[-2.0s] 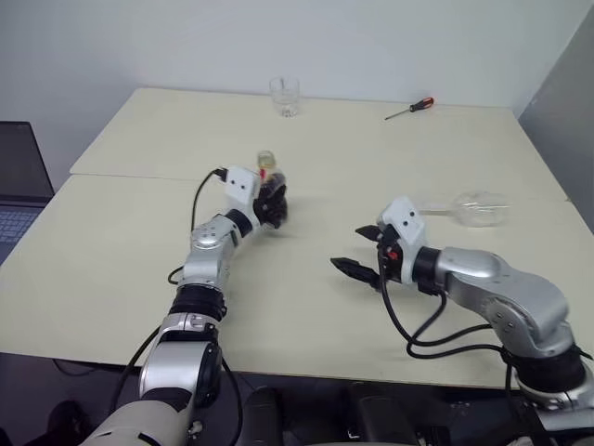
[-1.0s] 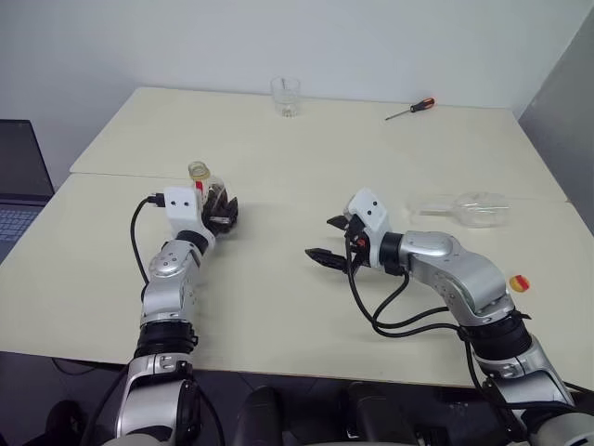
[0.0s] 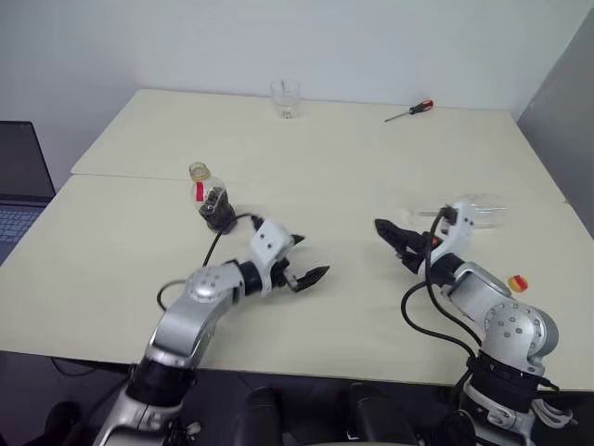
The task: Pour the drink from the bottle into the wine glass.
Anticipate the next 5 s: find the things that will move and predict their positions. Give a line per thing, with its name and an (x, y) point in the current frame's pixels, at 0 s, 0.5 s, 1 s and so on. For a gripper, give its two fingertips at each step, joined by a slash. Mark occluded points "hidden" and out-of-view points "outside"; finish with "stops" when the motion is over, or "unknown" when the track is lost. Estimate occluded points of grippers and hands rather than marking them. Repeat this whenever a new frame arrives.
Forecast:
clear wine glass: (463, 210) (463, 210) (457, 209) (460, 193) (381, 179) (325, 188) (336, 190) stops
left gripper: (305, 237)/(329, 267) (319, 236)/(340, 269) (315, 227)/(338, 256) (307, 224)/(332, 253) (279, 233)/(305, 260) (262, 233)/(288, 260) (251, 241)/(278, 265) (216, 252)/(248, 265) (192, 235)/(230, 240) (199, 212)/(237, 220) (206, 190)/(245, 200)
right gripper: (375, 220)/(389, 223) (430, 194)/(445, 203) (429, 183)/(443, 196) (430, 190)/(443, 182) (363, 190)/(378, 189) (313, 206)/(330, 201) (328, 230)/(353, 212) (351, 218)/(376, 184) (347, 172)/(370, 129) (331, 183)/(352, 139) (315, 193)/(333, 150)

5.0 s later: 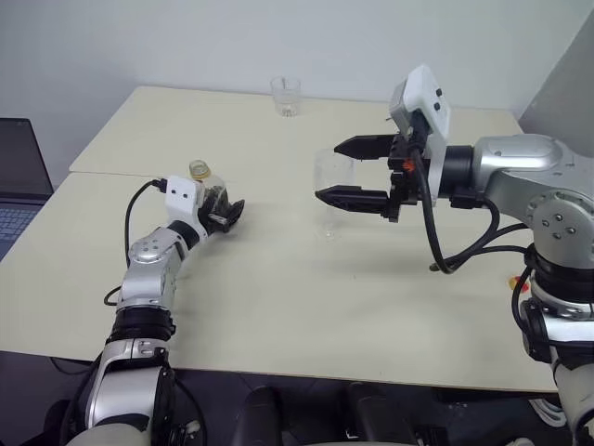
plastic drink bottle with red label: (213, 199) (237, 171) (261, 139) (282, 122) (289, 123) (295, 123) (296, 122) (295, 115) stops
left gripper: (206, 190)/(245, 200) (231, 163)/(263, 175) (260, 130)/(284, 143) (283, 112)/(301, 128) (290, 119)/(305, 123) (298, 126)/(309, 118) (299, 127)/(310, 115) (297, 122)/(309, 109) stops
right gripper: (315, 193)/(333, 150) (332, 205)/(358, 167) (351, 216)/(385, 187) (360, 228)/(397, 203) (363, 228)/(401, 201) (366, 228)/(405, 200) (368, 227)/(407, 199) (370, 228)/(409, 201) (372, 228)/(411, 201) stops

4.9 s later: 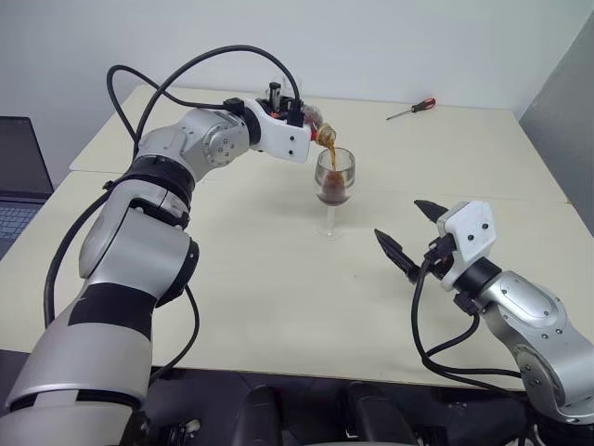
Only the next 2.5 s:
plastic drink bottle with red label: (296, 115) (299, 114) (301, 101) (259, 133) (218, 164) (204, 180)
left gripper: (298, 122)/(310, 109) (301, 121)/(313, 108) (301, 109)/(309, 93) (255, 135)/(271, 126) (209, 161)/(233, 160) (192, 176)/(222, 177)
right gripper: (375, 230)/(414, 202) (376, 229)/(415, 200) (372, 224)/(411, 193) (356, 213)/(390, 180) (340, 203)/(369, 168) (331, 200)/(357, 163)

